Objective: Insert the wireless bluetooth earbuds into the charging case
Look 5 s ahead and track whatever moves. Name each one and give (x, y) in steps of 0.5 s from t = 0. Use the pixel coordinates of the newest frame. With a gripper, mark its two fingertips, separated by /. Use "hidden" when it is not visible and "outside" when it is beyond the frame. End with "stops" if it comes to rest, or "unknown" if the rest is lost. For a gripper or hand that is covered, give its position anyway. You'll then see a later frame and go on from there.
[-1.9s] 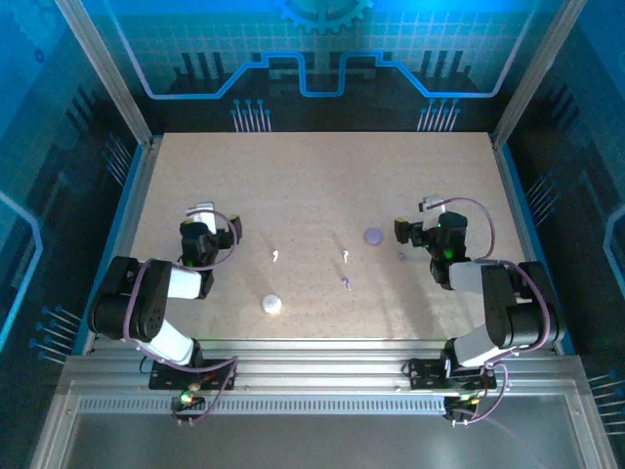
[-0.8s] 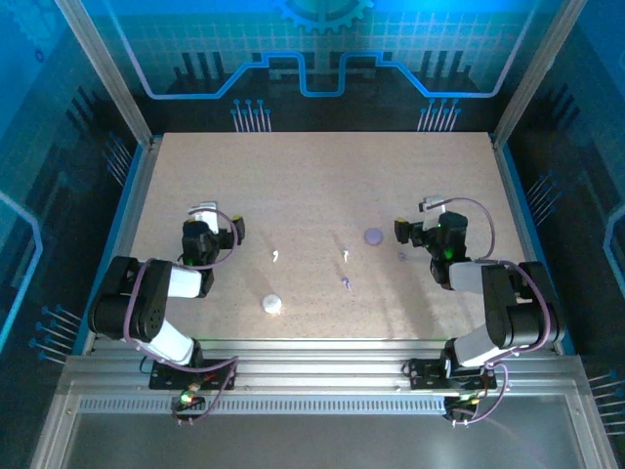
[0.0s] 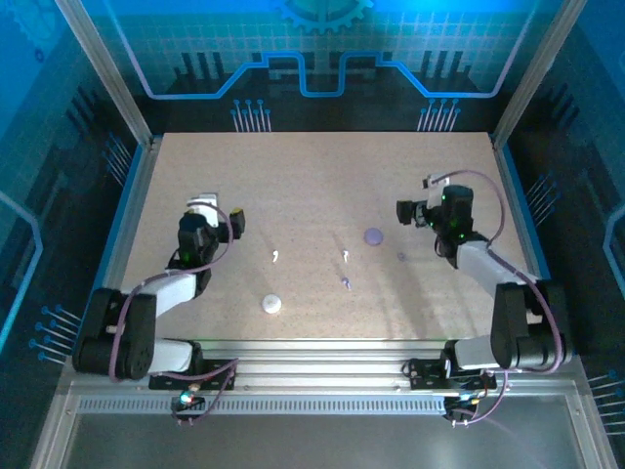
purple charging case: (373, 236) (373, 236) (373, 236) (373, 236) (374, 236) (376, 236) (376, 234) hidden hidden hidden (325, 227)
robot's left gripper: (204, 210)/(235, 210) (225, 189)/(254, 190) (235, 215)/(262, 217) (236, 217)/(263, 217) (236, 215)/(264, 215) (237, 216)/(264, 216) (246, 219)/(271, 220) (284, 229)/(302, 237) (299, 243)/(314, 259) (313, 242)/(327, 260) (312, 225)/(327, 243)
robot's right gripper: (403, 202)/(436, 198) (389, 206)/(423, 203) (370, 234)/(393, 230) (362, 236)/(384, 231) (366, 242)/(383, 237) (369, 242)/(383, 237) (367, 239)/(379, 235) (362, 230)/(375, 229) (349, 223)/(361, 227) (334, 212)/(344, 219) (321, 222)/(329, 229)

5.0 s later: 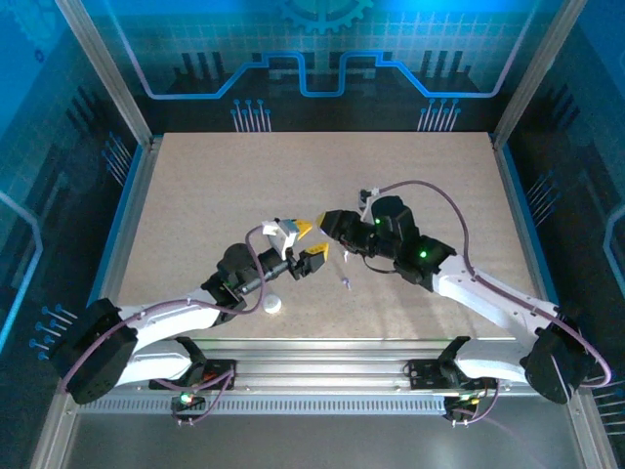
purple charging case: (325, 227) (321, 232) hidden hidden (335, 238) (336, 240) (336, 240) (336, 241) (338, 245) (339, 250) (332, 256)
robot's left gripper: (312, 226)/(327, 243) (312, 222)/(326, 235) (316, 224)/(324, 232) (318, 228)/(323, 233) (328, 236)/(332, 242) (333, 241)/(336, 247) (334, 241)/(336, 248) (334, 240)/(336, 247) (332, 237)/(340, 258) (325, 244)/(333, 269) (326, 250)/(332, 272)
robot's right gripper: (321, 222)/(330, 229) (317, 228)/(326, 234) (315, 227)/(324, 233) (322, 223)/(340, 226) (344, 242)/(352, 221) (350, 249)/(349, 226) (346, 244)/(343, 228) (343, 244)/(341, 234) (344, 242)/(344, 238) (345, 254)/(344, 249) (334, 261)/(333, 256)

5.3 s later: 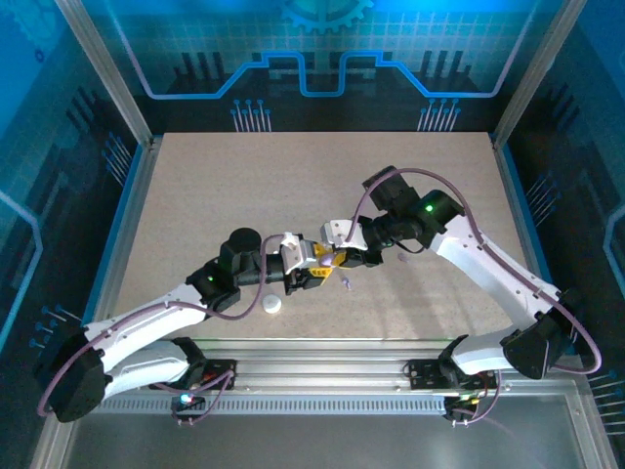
purple charging case: (328, 259) (329, 259) (330, 259) (330, 257) (331, 254) (330, 249) (313, 244) (297, 239) (293, 240) (289, 242) (287, 243)
robot's left gripper: (328, 255)/(332, 270) (329, 259)/(331, 267) (329, 260)/(331, 267) (330, 259)/(332, 266) (330, 257)/(331, 264) (328, 251)/(331, 258) (309, 239)/(313, 245) (294, 241)/(299, 246) (292, 244)/(297, 249) (287, 246)/(292, 250) (285, 247)/(290, 252)
robot's right gripper: (334, 261)/(333, 256) (335, 261)/(333, 257) (338, 270)/(334, 248) (336, 262)/(334, 244) (338, 248)/(338, 231) (342, 238)/(344, 220) (351, 248)/(360, 235) (352, 271)/(364, 266) (350, 279)/(363, 276) (345, 279)/(358, 276) (344, 281)/(356, 279)

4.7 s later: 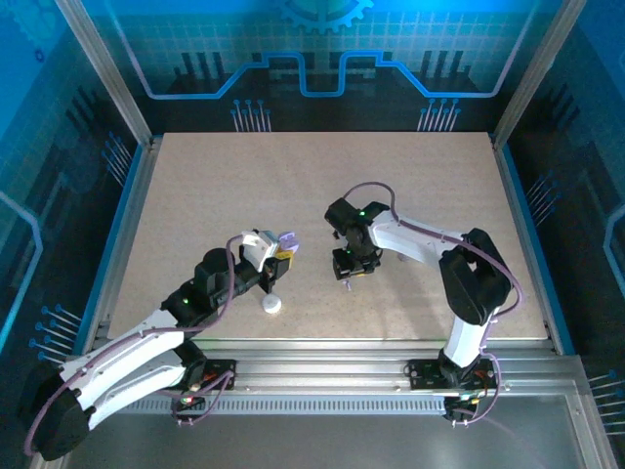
purple charging case: (287, 243) (286, 243) (286, 243) (286, 243) (286, 243) (294, 251) (309, 250) (319, 241) stops
purple earbud: (347, 283) (347, 283) (347, 283) (349, 283) (349, 283) (349, 265) (341, 240) hidden hidden hidden hidden
robot's left gripper: (286, 247)/(291, 251) (285, 247)/(290, 252) (285, 247)/(290, 252) (285, 247)/(290, 252) (285, 247)/(290, 252) (292, 255)/(297, 259) (307, 254)/(312, 258) (318, 246)/(322, 250) stops
robot's right gripper: (344, 277)/(356, 275) (343, 282)/(353, 279) (341, 281)/(350, 279) (344, 281)/(351, 279) (345, 281)/(350, 279) (345, 261)/(350, 259) (341, 232)/(346, 231) (324, 220)/(329, 219) (319, 227)/(323, 225) (320, 231)/(324, 230) (317, 231)/(322, 230)

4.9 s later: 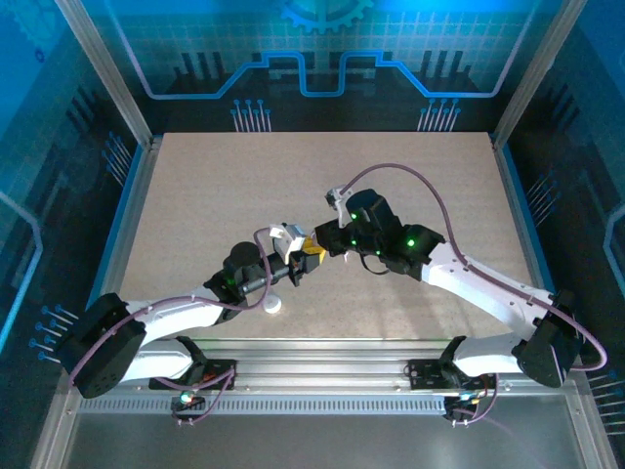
robot's right gripper: (318, 231)/(322, 229) (318, 234)/(322, 232) (316, 237)/(322, 233) (318, 241)/(322, 238) (316, 243)/(325, 236) (324, 236)/(335, 227) (338, 234)/(349, 228) (363, 235)/(375, 233) (376, 238)/(389, 237) (380, 239)/(393, 237) (393, 248)/(403, 244)

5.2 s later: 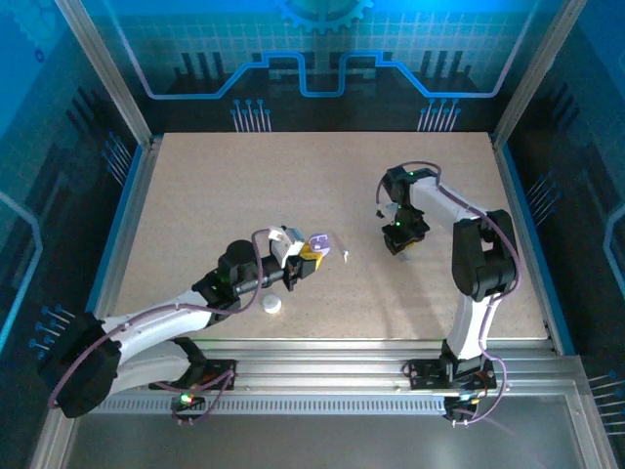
purple charging case: (318, 244) (318, 244) (318, 244) (317, 244) (321, 246) (324, 248) (329, 249) (340, 245) (350, 241) (356, 238) (356, 237)
purple earbud: (316, 245) (316, 245) (316, 245) (315, 245) (319, 247) (322, 249) (327, 250) (337, 246) (347, 242) (353, 239) (353, 238)
purple earbud: (401, 257) (401, 257) (401, 257) (401, 257) hidden hidden hidden hidden hidden (369, 234) (366, 234)
robot's left gripper: (317, 249)/(321, 254) (317, 249)/(321, 254) (316, 248)/(320, 254) (316, 248)/(320, 254) (316, 249)/(320, 254) (316, 250)/(319, 255) (328, 255)/(331, 260) (344, 254)/(347, 258) (351, 248)/(354, 253) (355, 242)/(359, 247) (356, 241)/(359, 246)
robot's right gripper: (397, 253)/(407, 247) (397, 255)/(407, 249) (398, 258)/(406, 252) (398, 259)/(405, 254) (398, 260)/(403, 257) (399, 256)/(403, 253) (392, 243)/(397, 241) (381, 235)/(385, 234) (373, 226)/(377, 227) (368, 227)/(372, 228) (362, 226)/(365, 227)

